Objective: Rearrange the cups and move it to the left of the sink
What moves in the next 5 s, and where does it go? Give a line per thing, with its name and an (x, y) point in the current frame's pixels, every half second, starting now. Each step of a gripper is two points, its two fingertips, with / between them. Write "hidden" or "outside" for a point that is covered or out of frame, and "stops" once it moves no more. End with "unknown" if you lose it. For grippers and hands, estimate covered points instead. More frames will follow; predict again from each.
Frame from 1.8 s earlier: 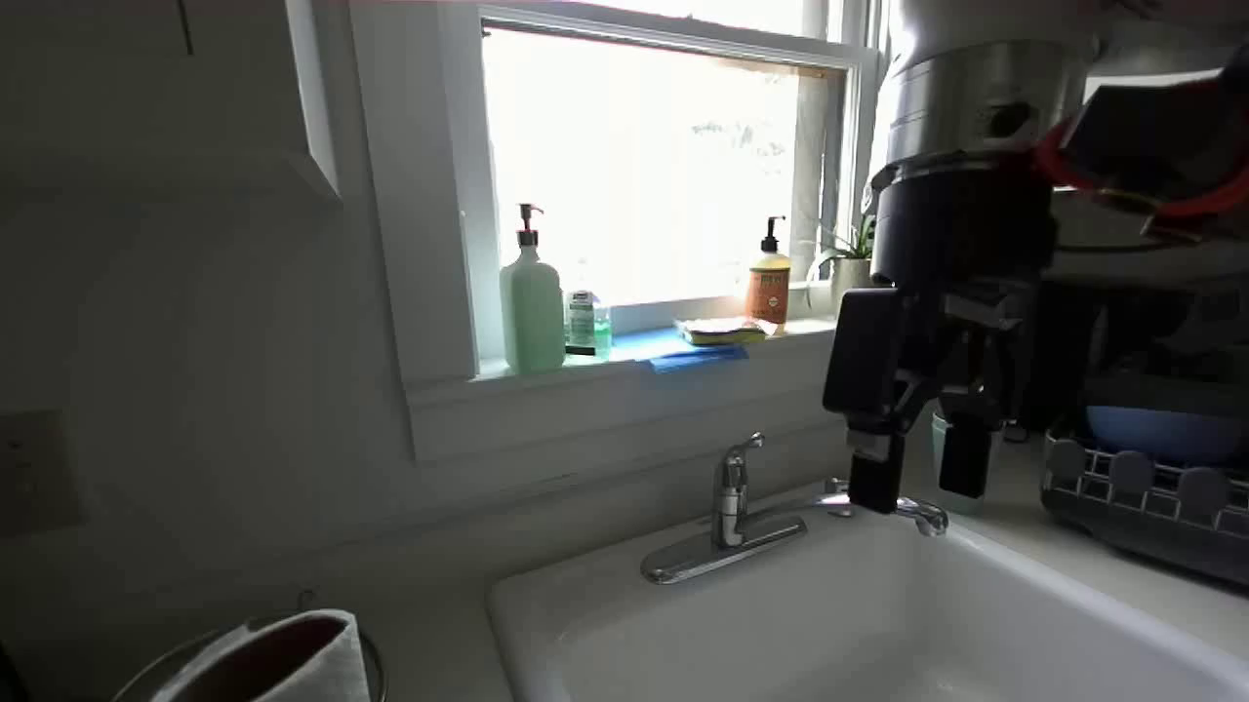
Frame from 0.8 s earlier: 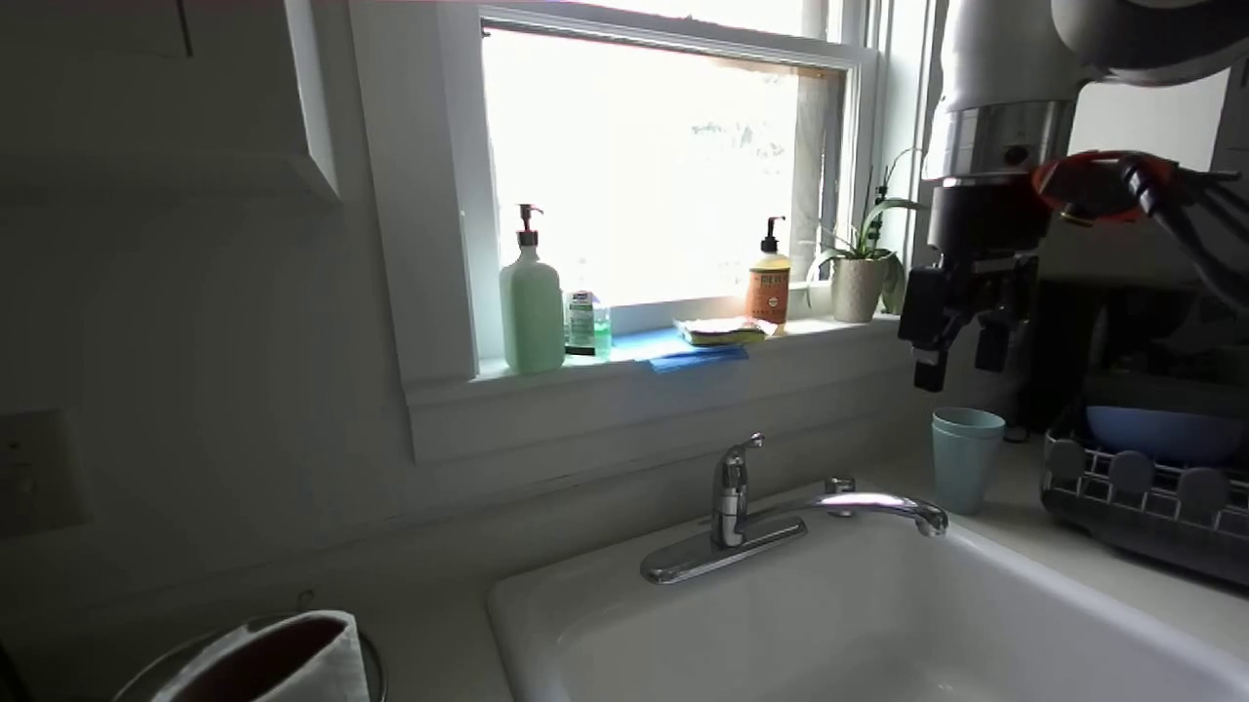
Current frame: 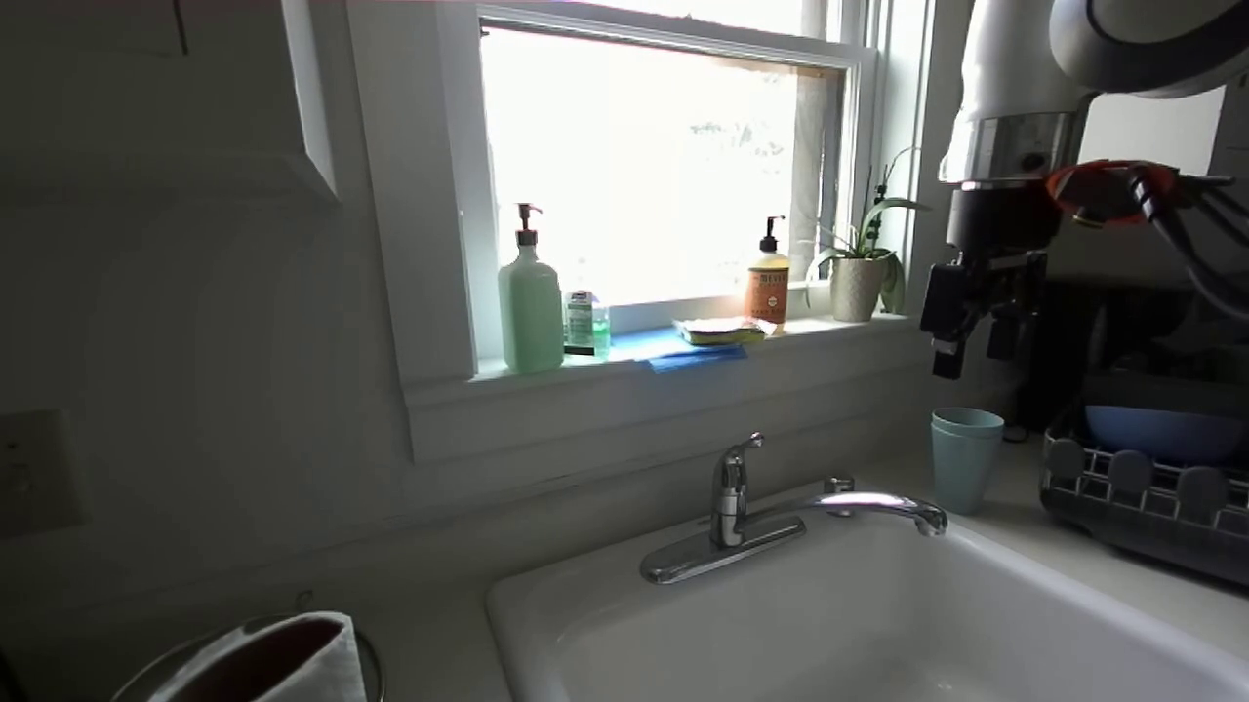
gripper: (999, 359)/(948, 377) (1035, 346)/(1002, 369) (1013, 354)/(981, 373) (1000, 364)/(966, 380) (993, 387)/(961, 402) (987, 402)/(959, 416) (979, 416)/(960, 429) (964, 420)/(949, 432) (951, 428)/(948, 431) (949, 422)/(948, 423) (949, 419)/(948, 419)

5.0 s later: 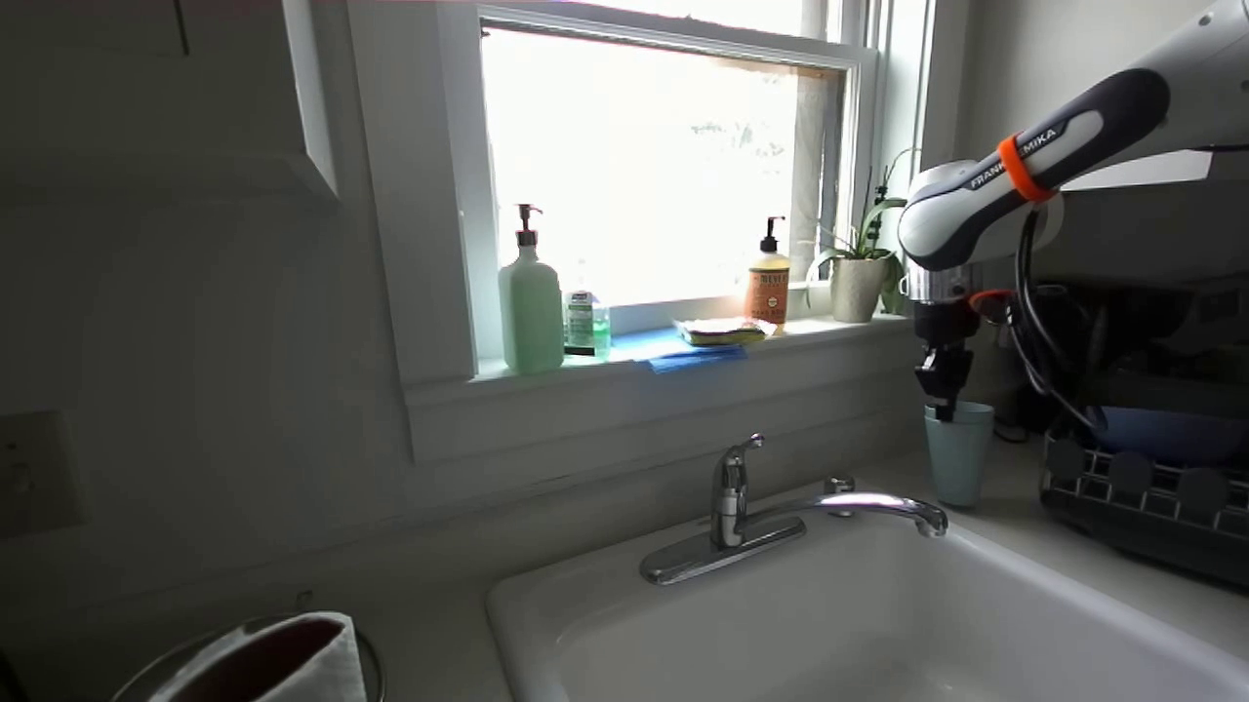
light blue plastic cup: (958, 450) (968, 449) (969, 440) (971, 423) (982, 397) (1003, 392) (1028, 395) (1047, 438) (1051, 479) (1038, 489) (1030, 494)
gripper: (949, 419)/(948, 419) (950, 414)/(948, 415) (957, 413)/(955, 413) (957, 396)/(955, 396) (968, 365)/(967, 366) (982, 345)/(981, 346) (1013, 346)/(1012, 347) (1038, 405)/(1036, 406) (1033, 447)/(1030, 448) (1020, 457)/(1018, 458) (1009, 462)/(1007, 463)

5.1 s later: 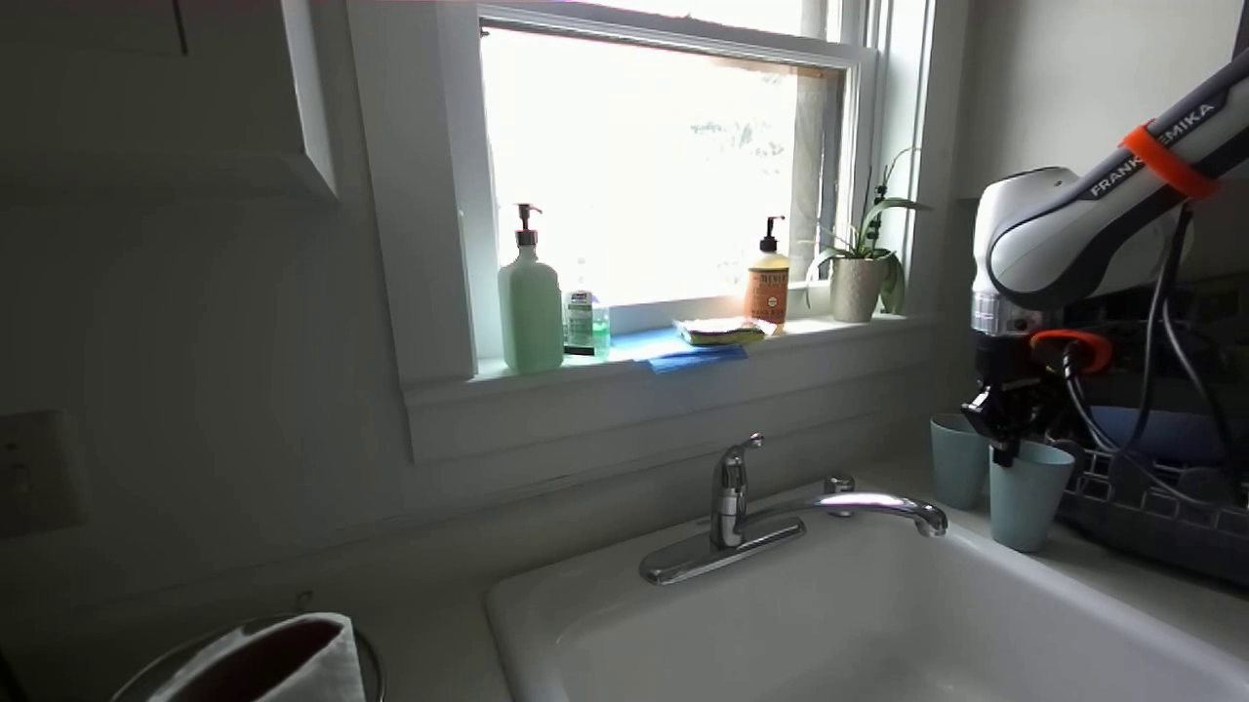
light blue plastic cup: (962, 460) (962, 460) (962, 460) (962, 460) (962, 460) (960, 457) (961, 438) (967, 422) (989, 414) (1012, 406) (1028, 411)
gripper: (1009, 463)/(1006, 464) (1011, 439)/(982, 448) (1006, 382)/(956, 395) (986, 405)/(939, 417) (971, 430)/(938, 440) (955, 437)/(945, 440) (949, 430)/(948, 431) (954, 388)/(953, 388) (975, 347)/(974, 348) (1000, 355)/(999, 356) (1021, 366)/(1020, 366)

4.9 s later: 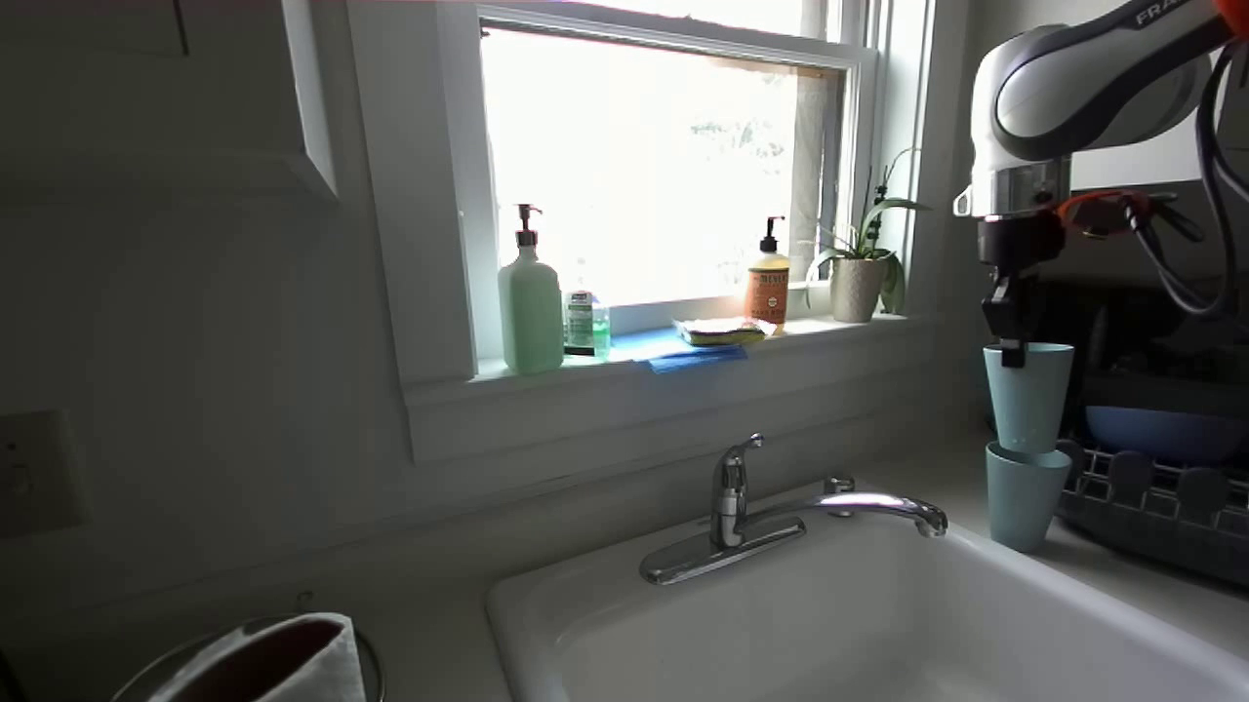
light blue plastic cup: (1025, 495) (1025, 495) (1025, 495) (1025, 495) (1025, 495) (1025, 495) (1027, 493) (1035, 479) (987, 416) (921, 349) (911, 345)
light blue plastic cup: (1028, 400) (1027, 442) (1027, 484) (1027, 484) (1027, 484) (1027, 484) (1028, 484) (1035, 469) (988, 406) (924, 336) (915, 333)
gripper: (1018, 365)/(1017, 366) (1026, 375)/(1025, 376) (1031, 395)/(1025, 400) (1040, 399)/(1021, 416) (1049, 423)/(1021, 448) (1040, 451)/(1021, 470) (1031, 467)/(1026, 472) (1031, 464)/(1028, 466) (1005, 383)/(1004, 386) (926, 322)/(925, 324) (918, 318)/(917, 321)

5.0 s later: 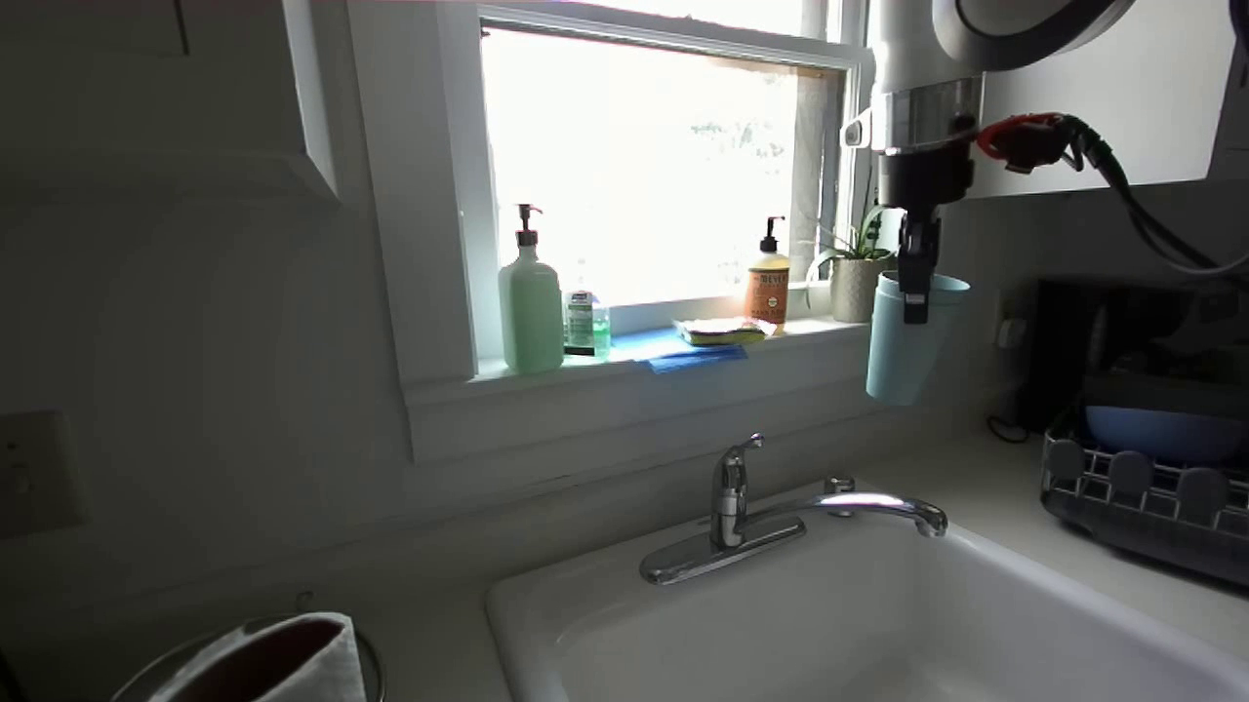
light blue plastic cup: (911, 345) (822, 327) (724, 355) (671, 420) (659, 469) (655, 496) (652, 520) (640, 536) (621, 545) (608, 543) (601, 546)
light blue plastic cup: (915, 333) (826, 313) (728, 341) (673, 407) (659, 456) (654, 483) (650, 506) (638, 523) (619, 531) (606, 529) (599, 532)
gripper: (918, 318)/(917, 321) (839, 299)/(839, 302) (747, 322)/(749, 325) (699, 389)/(703, 392) (687, 438)/(693, 440) (683, 443)/(689, 446) (686, 484)/(692, 487) (670, 504)/(676, 506) (649, 512)/(655, 514) (636, 514)/(642, 516) (629, 519)/(634, 522)

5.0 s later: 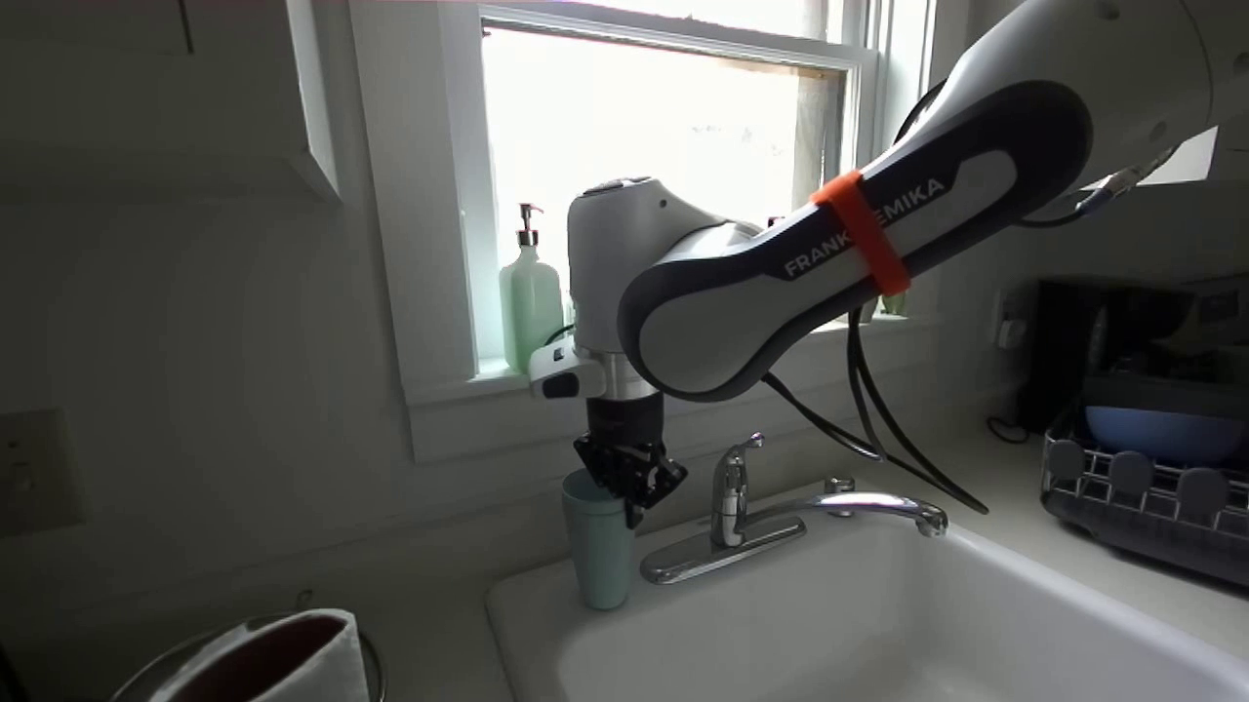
gripper: (629, 519)/(634, 522) (615, 522)/(620, 525) (598, 516)/(630, 534) (580, 498)/(642, 532) (569, 484)/(627, 522) (557, 469)/(610, 513) (555, 437)/(599, 486) (563, 425)/(597, 479) (589, 390)/(610, 442) (638, 362)/(641, 406) (661, 337)/(649, 373)

